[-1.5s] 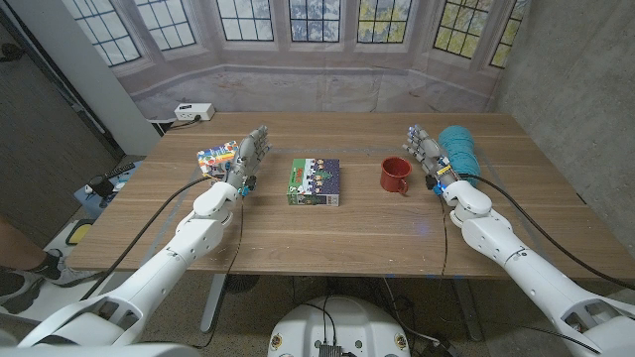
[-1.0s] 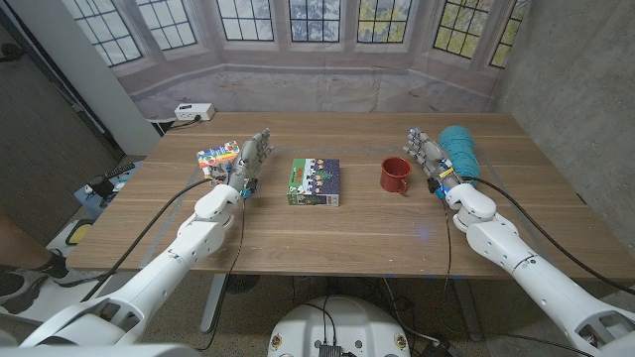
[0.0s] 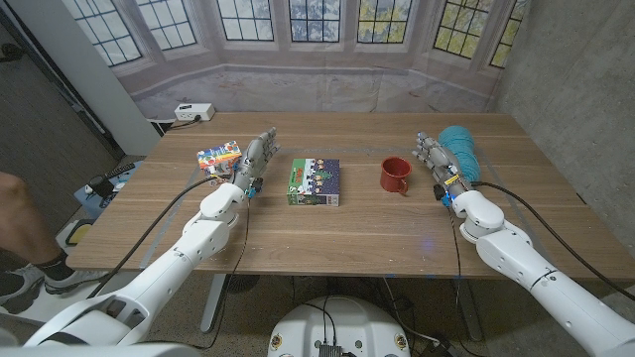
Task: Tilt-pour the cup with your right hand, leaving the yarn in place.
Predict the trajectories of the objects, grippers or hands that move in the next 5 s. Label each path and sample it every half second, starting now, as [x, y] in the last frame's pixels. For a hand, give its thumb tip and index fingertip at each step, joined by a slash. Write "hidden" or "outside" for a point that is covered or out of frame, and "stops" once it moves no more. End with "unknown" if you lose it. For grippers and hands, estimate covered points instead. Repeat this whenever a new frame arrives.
right robot hand: [419, 141]/[422, 133] [418, 143]/[424, 137] [418, 145]/[426, 141] [416, 148]/[427, 145] [412, 155]/[427, 151] [408, 161]/[426, 156] [406, 166]/[426, 161] [404, 171]/[426, 166] [402, 175]/[426, 171] [400, 178]/[423, 174] [396, 182]/[419, 177]

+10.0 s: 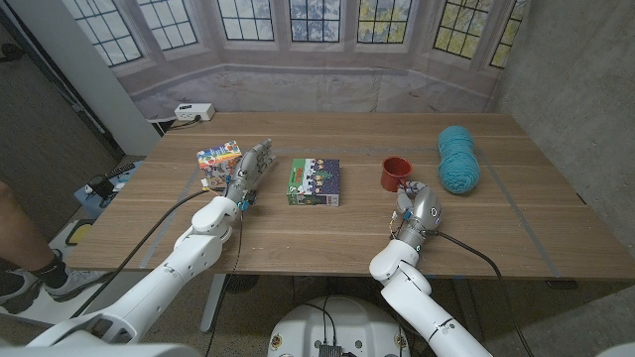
red cup: [397, 175] [397, 174] [398, 174] [398, 173] [398, 170] [399, 164] [399, 160] [399, 157] [399, 156] [402, 157] [408, 160]
right robot hand: [401, 188]/[402, 183] [402, 188]/[402, 182] [402, 187]/[403, 181] [403, 186]/[403, 180] [404, 184]/[404, 178] [406, 178]/[405, 172] [408, 173]/[407, 167] [410, 170]/[409, 164] [410, 166]/[411, 160] [415, 165]/[416, 159] [422, 167]/[422, 161]

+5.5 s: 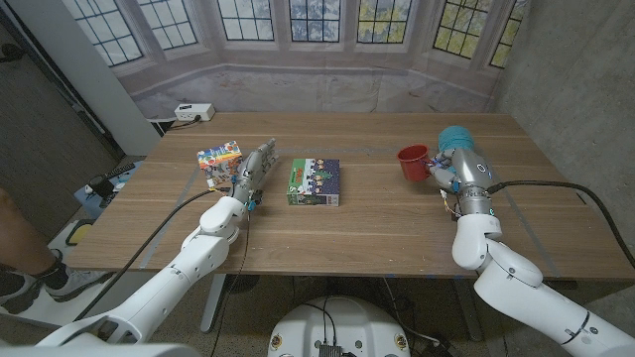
red cup: [415, 163] [420, 165] [421, 164] [423, 164] [424, 164] [425, 164] [428, 166] [431, 167] [433, 168] [435, 170] [438, 171]
right robot hand: [431, 167]/[430, 160] [436, 166]/[435, 159] [437, 163]/[435, 156] [438, 160]/[435, 154] [438, 158]/[435, 152] [438, 156]/[435, 150] stops

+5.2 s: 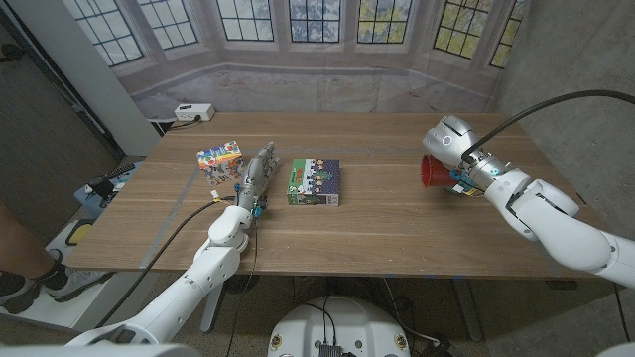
red cup: [439, 172] [437, 164] [434, 157] [434, 153] [434, 153] [430, 157] [423, 157] [416, 155] [407, 153] [400, 150] [397, 146]
right robot hand: [443, 154]/[438, 149] [440, 146]/[435, 141] [437, 139]/[432, 134] [437, 136]/[432, 131] [439, 136]/[434, 131] [437, 142]/[433, 136] [434, 143]/[430, 137] [429, 143]/[425, 137] [423, 144]/[420, 137] [418, 143]/[416, 136] [416, 141]/[415, 134]

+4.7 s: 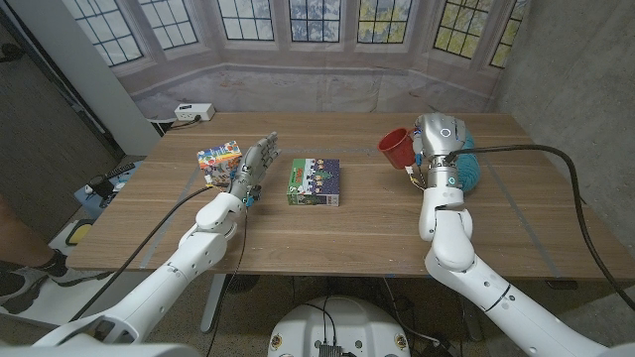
red cup: [398, 148] [397, 145] [394, 145] [393, 146] [392, 148] [393, 151] [394, 155] [395, 159] [394, 164] stops
right robot hand: [417, 142]/[415, 135] [416, 140]/[415, 133] [414, 143]/[413, 136] [412, 147]/[411, 140] [411, 150]/[410, 143] [410, 153]/[410, 146] [410, 157]/[410, 150] [410, 162]/[411, 155] [409, 167]/[410, 160] stops

